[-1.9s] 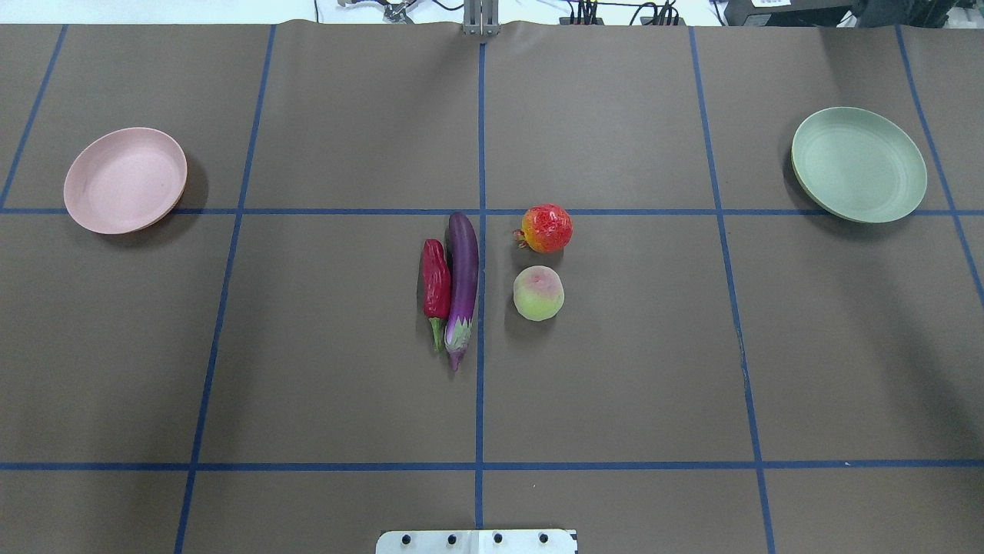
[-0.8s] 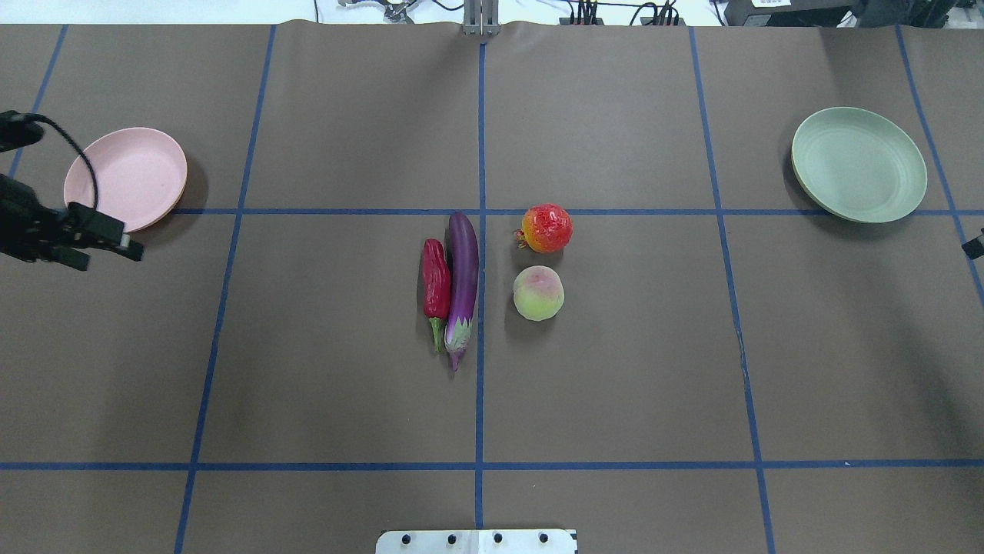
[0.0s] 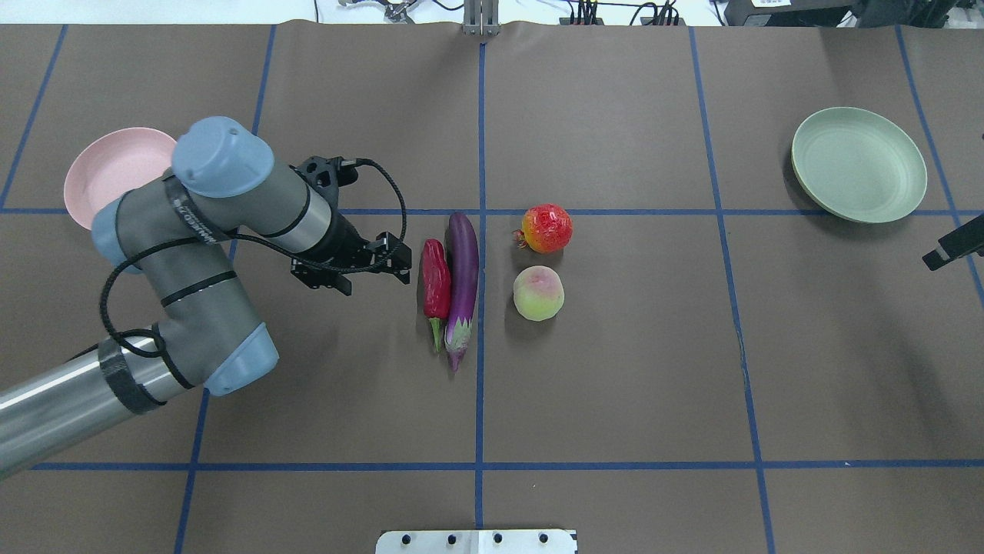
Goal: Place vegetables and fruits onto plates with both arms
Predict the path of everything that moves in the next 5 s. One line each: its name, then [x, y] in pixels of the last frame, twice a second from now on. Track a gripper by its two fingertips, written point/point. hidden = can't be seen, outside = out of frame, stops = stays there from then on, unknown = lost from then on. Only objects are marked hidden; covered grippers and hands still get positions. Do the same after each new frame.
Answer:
red chili pepper: [437, 289] [437, 286] [437, 284] [435, 263] [327, 196] [196, 153] [114, 137] [97, 139] [104, 147] stops
robot's left gripper: [348, 289]/[401, 279] [401, 311]/[450, 304] [423, 315]/[445, 312] [428, 291]/[447, 288] [342, 227]/[361, 220] [176, 173]/[193, 166] [95, 162]/[113, 157] [88, 162]/[106, 158] [86, 162]/[109, 157] [66, 156]/[121, 144] [66, 154]/[122, 143]
robot's right gripper: [930, 264]/[974, 251] [920, 266]/[966, 254] [919, 267]/[965, 255] [913, 263]/[960, 252] [820, 223]/[873, 220] [685, 214]/[743, 219] [582, 218]/[638, 231] [562, 208]/[616, 225] [542, 198]/[587, 229] [537, 204]/[580, 237] [531, 213]/[574, 245]

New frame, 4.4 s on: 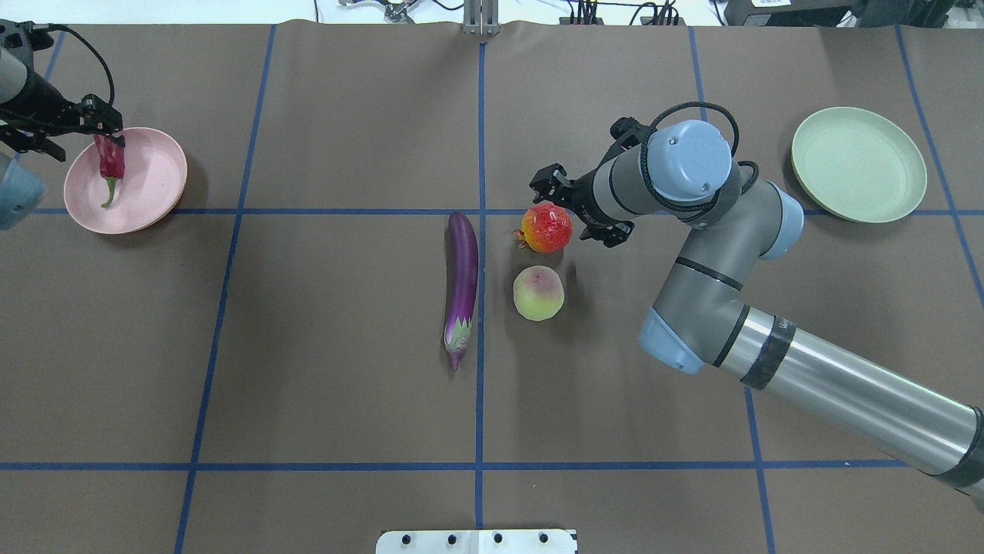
purple eggplant: [461, 288] [461, 288] [461, 288] [461, 288] [461, 288] [461, 288] [461, 288] [461, 288] [461, 288] [461, 288] [462, 265]
red pomegranate: [546, 229] [546, 229] [543, 228] [553, 212] [620, 154] [748, 123] [838, 143] [875, 164] [883, 177] stops
robot's left gripper: [69, 157]/[120, 146] [66, 155]/[122, 143] [67, 154]/[122, 142] [90, 142]/[145, 128] [229, 185]/[281, 167] [370, 246]/[421, 230] [418, 278]/[469, 269] [427, 301]/[483, 297] [436, 314]/[484, 317] [442, 315]/[479, 320] [462, 311]/[482, 313]
robot's right gripper: [538, 201]/[581, 234] [533, 213]/[575, 245] [531, 214]/[565, 242] [532, 199]/[566, 227] [603, 135]/[638, 163] [738, 105]/[779, 123] [827, 131]/[869, 145] [858, 157]/[902, 173] [859, 139]/[913, 159] [860, 134]/[913, 155] [849, 133]/[902, 155]

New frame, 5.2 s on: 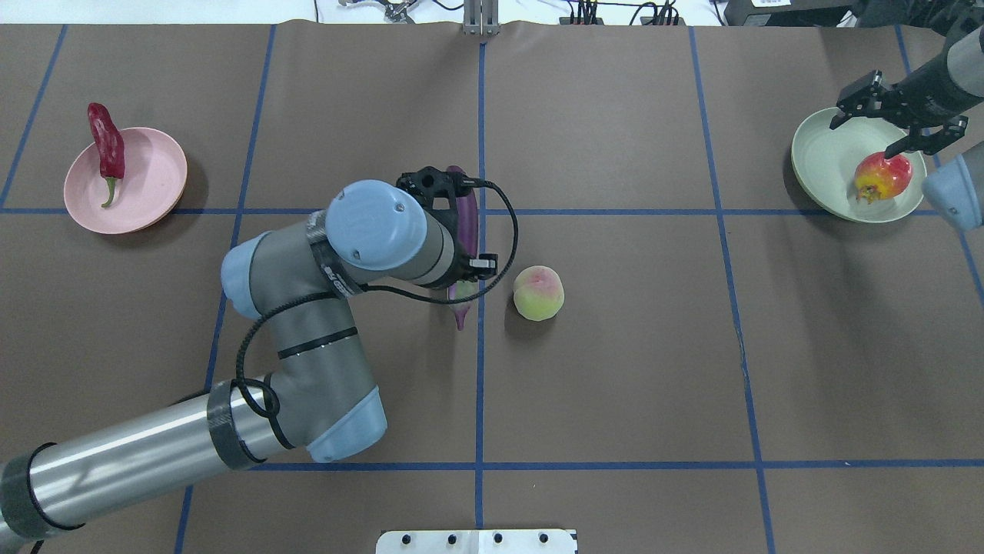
purple eggplant: [463, 245] [324, 195] [186, 146] [145, 142] [119, 143] stops
robot's left gripper: [452, 279]/[472, 279] [334, 213]/[354, 209] [191, 163]/[211, 157] [138, 154]/[159, 149] [116, 155]/[164, 145] [117, 139]/[175, 125] [118, 134]/[176, 119] stops
robot's right gripper: [832, 127]/[883, 153] [760, 149]/[809, 181] [673, 205]/[724, 232] [646, 220]/[698, 247] [639, 226]/[691, 253] [624, 245]/[677, 270] [561, 262]/[608, 296] [526, 269]/[567, 310] [523, 281]/[564, 321] [525, 280]/[565, 318] [521, 278]/[554, 311]

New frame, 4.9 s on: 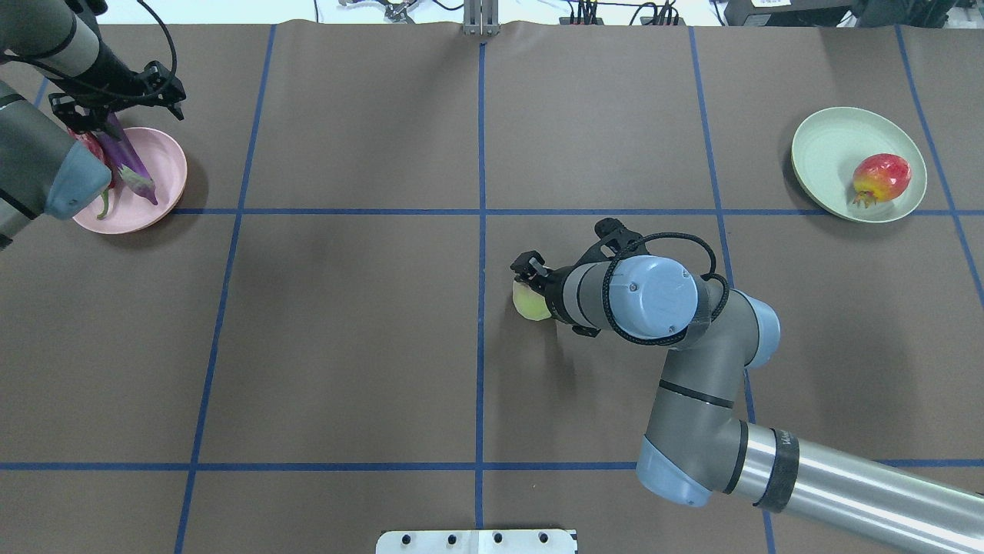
red pomegranate: [883, 177] [883, 177] [883, 177] [883, 177] [883, 177] [901, 183] stops
green-pink peach: [538, 292] [609, 239] [679, 185] [753, 148] [838, 151] [851, 174] stops
robot's left gripper: [121, 135]/[179, 117] [122, 134]/[181, 116] [103, 149]/[164, 132] [55, 170]/[118, 164] [4, 169]/[68, 168] outside/[54, 166] outside/[15, 179] outside outside outside outside
robot's right gripper: [520, 277]/[556, 313] [534, 245]/[566, 280] [620, 160]/[659, 191] [742, 131]/[786, 150] [818, 145]/[864, 155] [836, 149]/[889, 161] [893, 115]/[948, 129] outside outside outside outside

